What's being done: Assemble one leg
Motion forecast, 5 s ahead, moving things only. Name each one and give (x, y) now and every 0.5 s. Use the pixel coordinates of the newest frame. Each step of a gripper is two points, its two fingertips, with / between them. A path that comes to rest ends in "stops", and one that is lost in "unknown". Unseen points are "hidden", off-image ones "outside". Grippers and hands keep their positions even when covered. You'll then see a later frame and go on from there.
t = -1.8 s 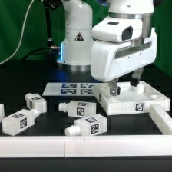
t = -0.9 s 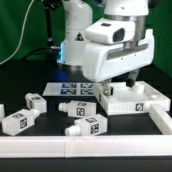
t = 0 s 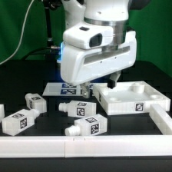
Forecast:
white table leg with tags: (79, 109) (79, 109) (79, 109) (77, 106) (67, 93) (63, 90) (59, 92) (57, 93) stops
gripper: (92, 97)/(111, 89) (76, 103)/(90, 92) (76, 113)/(88, 101) (79, 112)/(86, 105) (68, 98)/(74, 94) (61, 89)/(68, 85) (55, 93)/(62, 90) (52, 95)/(64, 89) (71, 94)/(86, 85) (73, 94)/(88, 85) (91, 99)/(100, 87)

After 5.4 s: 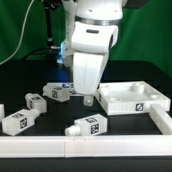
white table leg with tags: (88, 126) (88, 126) (88, 126) (91, 127) (92, 126) (86, 107) (72, 88) (52, 81) (41, 79) (24, 82) (13, 88)
gripper: (89, 102)/(95, 89) (96, 109)/(96, 94) (91, 118)/(83, 103) (94, 130)/(87, 114) (93, 129)/(87, 117) (78, 114)/(76, 108) (76, 90)/(77, 85) (52, 81)/(56, 77) (40, 79)/(45, 74) (15, 78)/(21, 74) (3, 92)/(10, 87)

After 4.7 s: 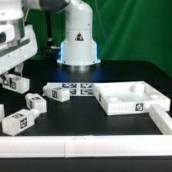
white table leg with tags: (14, 84) (12, 90) (11, 95) stops
white square tabletop: (131, 98) (131, 98) (131, 98) (131, 98) (131, 98) (131, 98) (131, 98) (131, 98) (131, 98) (128, 96) (119, 82)
gripper: (8, 84)/(15, 79) (4, 93)/(11, 88) (3, 95)/(13, 87) (11, 81)/(30, 73) (34, 83)/(54, 77) (52, 83)/(74, 78) (78, 87)/(101, 84) (89, 93)/(112, 90) (95, 98)/(114, 96) (102, 97)/(105, 96) (90, 80)/(92, 80)

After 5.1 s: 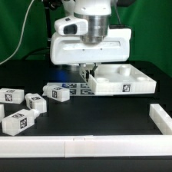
white square tabletop: (117, 79) (116, 85) (114, 92) (118, 102) (121, 112) (125, 122) stops
gripper: (88, 77)/(90, 77) (88, 76)/(90, 76) (77, 85)/(79, 85) (73, 97)/(75, 97) (81, 114)/(83, 114) (84, 122)/(87, 122) (78, 122)/(92, 123) (57, 96)/(87, 96) (55, 96)/(85, 95) (37, 94)/(64, 91) (30, 100)/(57, 95)

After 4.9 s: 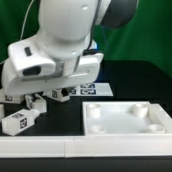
white table leg with tags: (36, 103) (36, 103) (36, 103) (36, 103) (36, 103) (36, 103) (36, 103) (37, 102) (42, 96) (49, 85) (66, 79)
gripper: (36, 98)/(62, 94) (24, 100)/(51, 95) (27, 101)/(53, 96) (26, 99)/(51, 95) (29, 99)/(54, 96) (25, 99)/(50, 96) (28, 100)/(53, 97) (29, 103)/(51, 99) (35, 102)/(46, 100) (46, 79)/(58, 77) (59, 74)/(71, 73)

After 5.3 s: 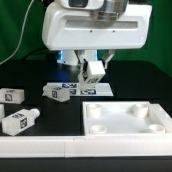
white table leg with tags: (91, 75) (102, 82) (118, 84) (134, 86) (155, 89) (157, 98) (159, 108) (158, 113) (157, 113) stops
gripper: (85, 68)/(98, 67) (87, 73)/(101, 72) (118, 71)/(132, 71) (124, 74)/(138, 74) (145, 75)/(160, 74) (149, 88)/(163, 87) (151, 98)/(165, 97) (150, 102)/(163, 101) (140, 101)/(169, 98) (143, 99)/outside (139, 108)/(170, 102)

